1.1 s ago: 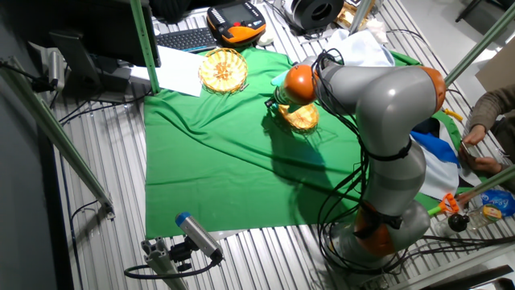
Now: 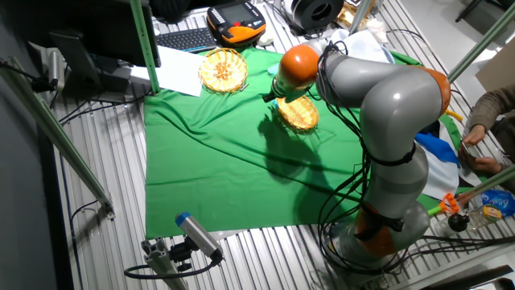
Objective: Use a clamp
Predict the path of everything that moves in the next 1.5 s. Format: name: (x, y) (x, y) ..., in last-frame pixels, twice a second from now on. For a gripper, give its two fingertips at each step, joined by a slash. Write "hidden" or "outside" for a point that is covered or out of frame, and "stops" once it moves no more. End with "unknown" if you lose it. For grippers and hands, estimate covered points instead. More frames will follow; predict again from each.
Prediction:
gripper: (269, 99)/(274, 96) (267, 100)/(267, 100) (263, 104)/(263, 104) (260, 108)/(260, 108)

